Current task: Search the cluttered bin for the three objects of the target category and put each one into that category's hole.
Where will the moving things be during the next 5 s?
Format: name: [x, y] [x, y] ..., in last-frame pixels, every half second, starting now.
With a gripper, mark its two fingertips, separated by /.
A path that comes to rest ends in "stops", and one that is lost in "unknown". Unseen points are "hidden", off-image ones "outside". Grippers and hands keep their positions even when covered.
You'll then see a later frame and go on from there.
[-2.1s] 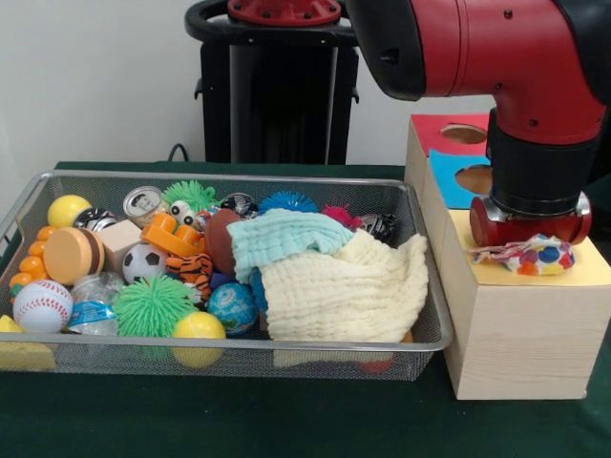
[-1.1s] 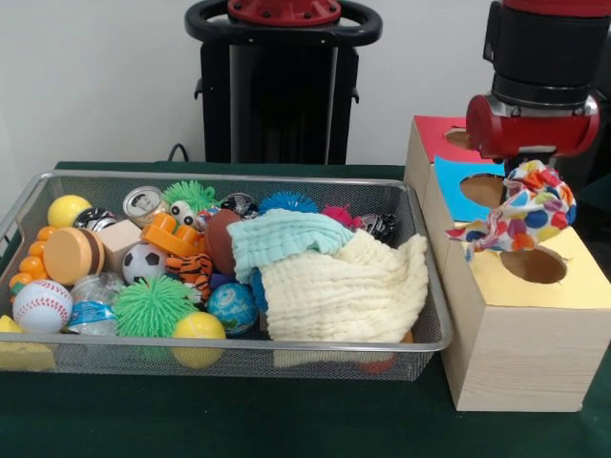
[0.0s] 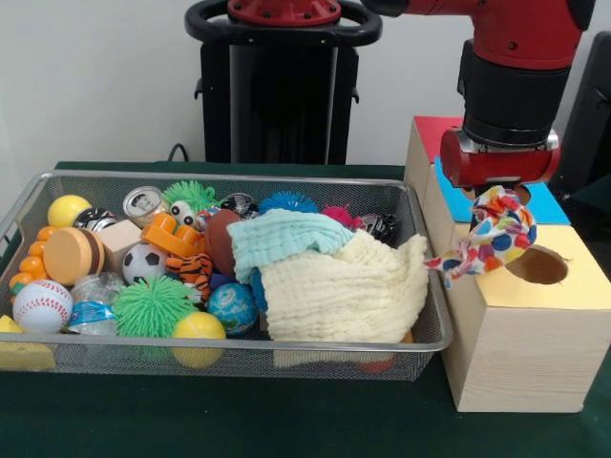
colorful polka-dot cloth: [492, 234] [490, 238] [473, 274] [408, 407] [419, 447] stops
gripper: [479, 238]/[479, 238] [481, 241]/[481, 241] [493, 240]/[480, 242] [512, 238]/[475, 243] [512, 238]/[475, 242] [497, 240]/[459, 244] [492, 240]/[454, 243] [494, 234]/[455, 237] [475, 229]/[432, 231] [485, 228]/[437, 230] [493, 263]/[442, 264]

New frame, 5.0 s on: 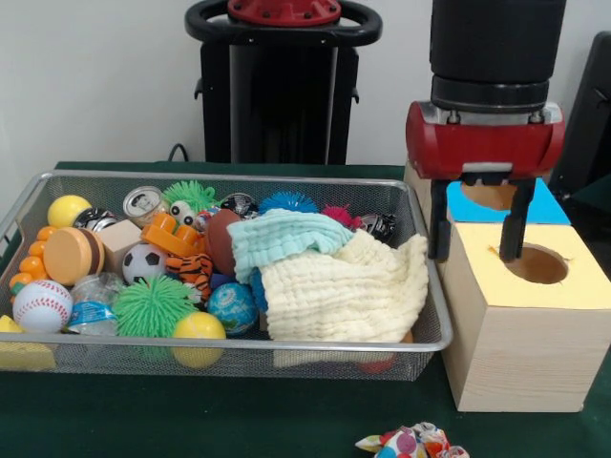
gripper: [490, 234]/[441, 235] [489, 295]/[438, 297] [466, 351]/[417, 352] [450, 353]/[401, 354] [456, 340]/[404, 340] [452, 350]/[401, 350] [419, 386]/[371, 386] [411, 412]/[365, 411] [420, 433]/[373, 433] [429, 441]/[381, 440] outside

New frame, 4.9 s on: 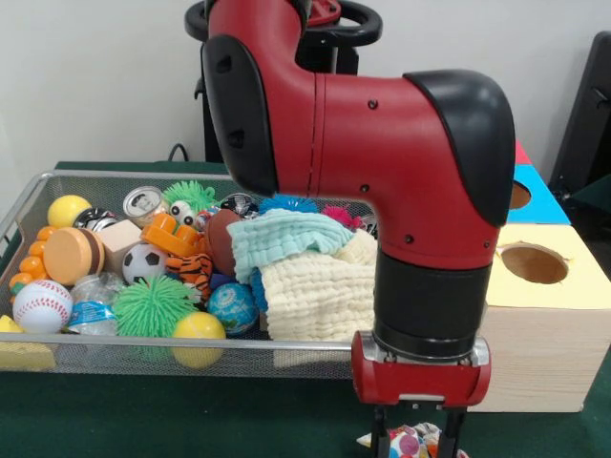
colorful polka-dot cloth: [416, 446] [422, 445] [427, 446] [427, 448] [430, 449] [439, 441] [444, 419] [446, 388] [455, 324] [474, 262] [509, 221]
gripper: outside [429, 454]/[386, 455] [425, 456]/[383, 456] outside outside outside [422, 439]/[422, 439] [423, 401]/[423, 401] [428, 339]/[428, 339] [444, 286]/[444, 286] [483, 242]/[483, 242]

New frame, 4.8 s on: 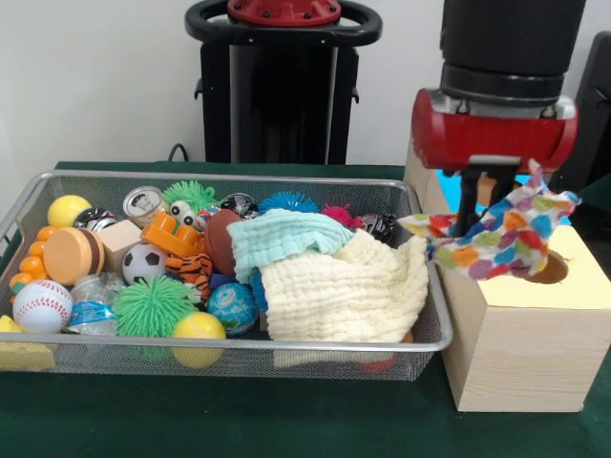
colorful polka-dot cloth: [495, 229] [530, 209] [516, 212] [503, 214] [501, 217] [517, 221] [536, 219] [553, 228] [548, 235] [537, 242] [533, 249]
gripper: [470, 251]/[470, 251] [503, 231]/[503, 231] [492, 231]/[492, 231] [479, 226]/[479, 226] [479, 228]/[479, 228] [496, 231]/[496, 231] [515, 229]/[515, 229] [537, 244]/[537, 244] [539, 248]/[539, 248] [514, 251]/[514, 251] [511, 262]/[511, 262]

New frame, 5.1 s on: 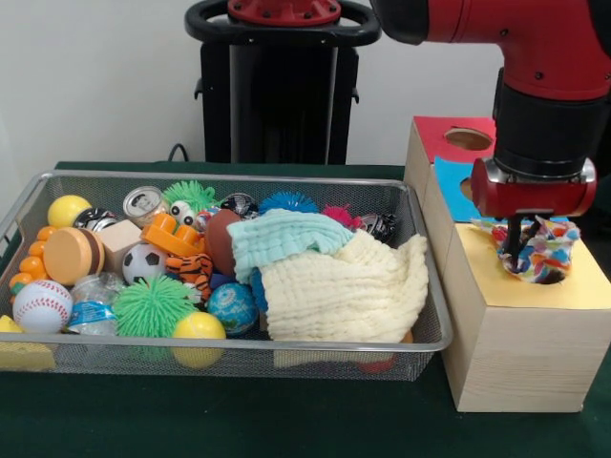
colorful polka-dot cloth: [533, 251] [533, 274] [536, 281] [539, 285] [539, 285] [540, 286] [540, 286] [539, 283] [537, 277] [537, 274] [536, 272]
gripper: [511, 271]/[511, 271] [500, 317]/[500, 317] [505, 326]/[505, 326] [503, 325]/[503, 325] [503, 325]/[503, 325] [509, 325]/[503, 325] [509, 325]/[503, 325] [506, 321]/[500, 320] [504, 311]/[494, 311] [506, 306]/[495, 306] [510, 305]/[494, 304]

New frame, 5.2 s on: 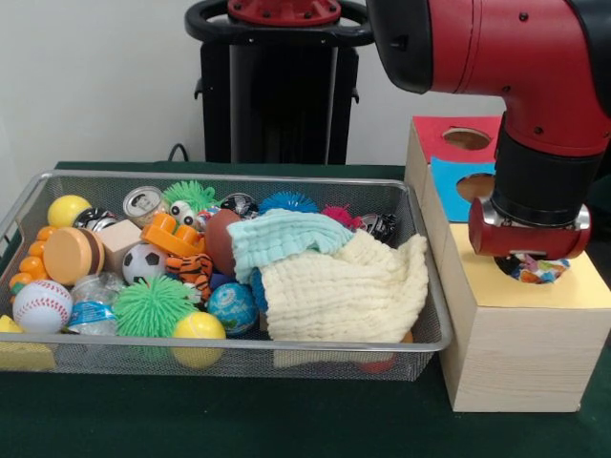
gripper: [511, 303]/[495, 302] [495, 300]/[495, 300] [495, 300]/[495, 300] [496, 292]/[496, 292] [504, 254]/[504, 254] [471, 221]/[471, 221] [422, 199]/[422, 199] [318, 204]/[318, 204] [254, 225]/[254, 225] [262, 248]/[222, 241] [294, 261]/[247, 255]

